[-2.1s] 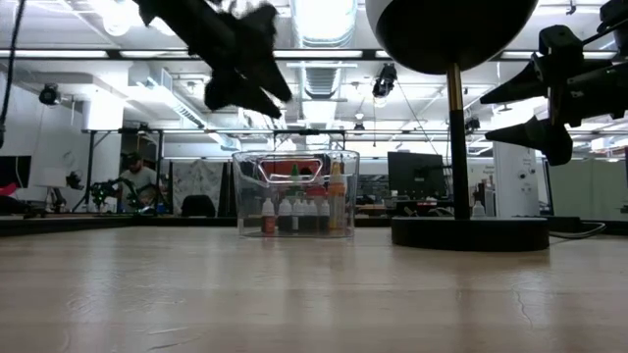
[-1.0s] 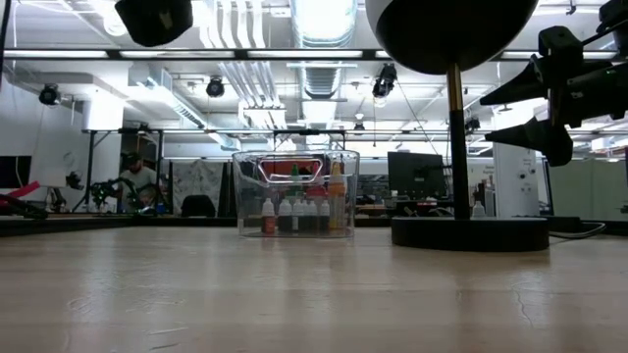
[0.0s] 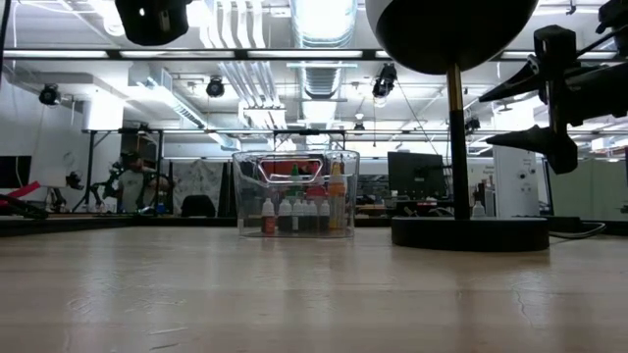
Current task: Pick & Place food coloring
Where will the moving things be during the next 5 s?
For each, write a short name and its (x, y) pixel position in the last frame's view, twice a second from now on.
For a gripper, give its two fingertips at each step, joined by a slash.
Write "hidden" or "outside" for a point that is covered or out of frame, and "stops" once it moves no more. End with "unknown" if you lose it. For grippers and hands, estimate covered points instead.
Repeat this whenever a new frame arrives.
robot's right gripper: (479, 101)/(485, 139) (479, 103)/(485, 137) (489, 147)/(494, 168) (486, 119)/(490, 134) (477, 152)/(485, 160) (478, 163)/(488, 172) (488, 155)/(501, 167) (520, 124)/(531, 135) (570, 100)/(567, 108) (569, 116)/(540, 120) (559, 155)/(533, 156)

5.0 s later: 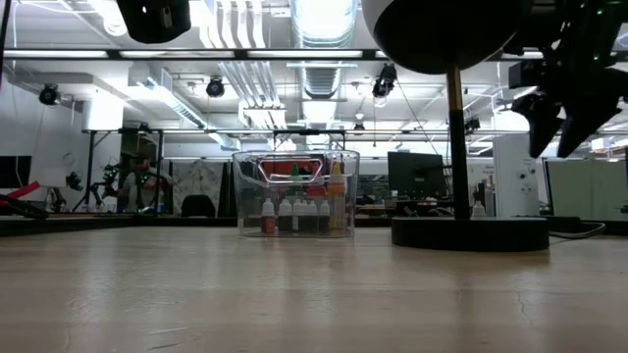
robot's right gripper: (559, 155)/(533, 156) (535, 162)/(532, 163) (513, 182)/(530, 185) (490, 190)/(512, 193) (488, 196)/(514, 201) (493, 215)/(522, 215) (513, 233)/(539, 231) (521, 233)/(540, 230) (524, 232)/(540, 234) (513, 230)/(527, 233) (499, 229)/(513, 233)

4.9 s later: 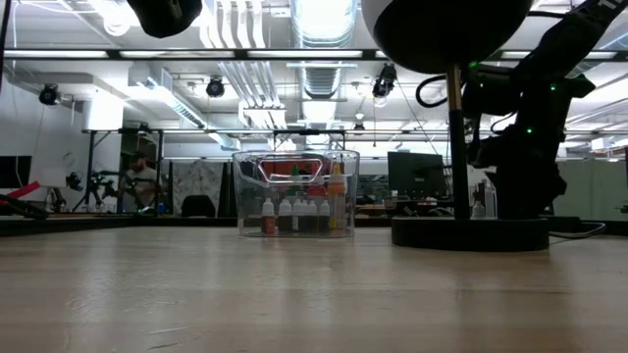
food coloring bottle with white cap: (478, 218) (478, 218) hidden hidden hidden hidden hidden hidden (551, 183) hidden hidden
robot's right gripper: (500, 227)/(514, 232) (492, 230)/(507, 233) (475, 223)/(490, 228) (469, 232)/(484, 235) (468, 229)/(482, 232) (476, 231)/(490, 234) (479, 232)/(488, 233) (483, 226)/(488, 228) (519, 204)/(524, 206) (544, 161)/(551, 163) (508, 69)/(514, 72)

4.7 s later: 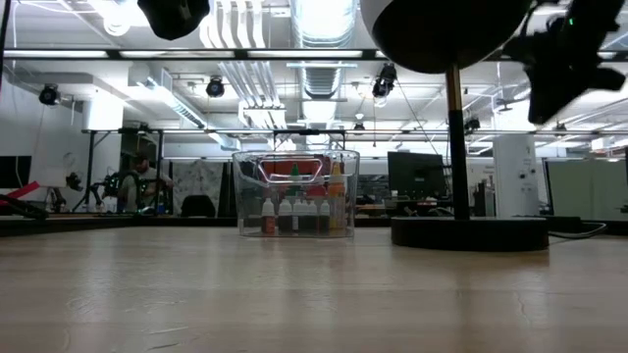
robot's left gripper: outside outside outside (272, 5)/outside outside outside outside outside outside outside outside
robot's right gripper: (532, 126)/(538, 128) (492, 42)/(497, 45) (442, 8)/(446, 11) outside outside outside outside outside outside outside outside

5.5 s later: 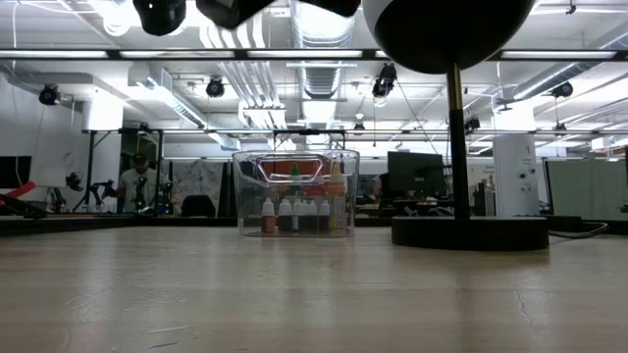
food coloring bottle with white cap: (224, 6) (235, 34) (246, 63) (259, 89) (278, 116) (290, 169) (302, 221) (305, 236) (320, 258) (315, 230) (334, 250)
robot's left gripper: outside (214, 6)/outside stops
robot's right gripper: outside/(243, 10) (216, 91)/(228, 103) (222, 128)/(233, 137) (274, 97)/(285, 110) (292, 147)/(303, 156) (305, 224)/(314, 224) (321, 256)/(327, 254) (319, 263)/(328, 261) (320, 263)/(328, 261) (317, 223)/(325, 230) (323, 232)/(331, 238)

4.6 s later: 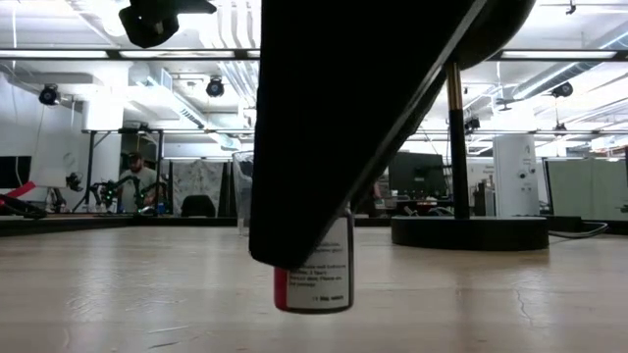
food coloring bottle with white cap: (313, 222) (339, 257) stops
robot's left gripper: (214, 5)/outside (214, 5)/outside (215, 6)/outside outside outside outside (307, 12)/outside (299, 44)/outside (297, 47)/outside (293, 43)/outside (291, 7)/outside
robot's right gripper: (318, 224)/(326, 231) (318, 225)/(326, 232) (279, 143)/(299, 170) outside outside outside outside outside outside outside outside/(624, 14)

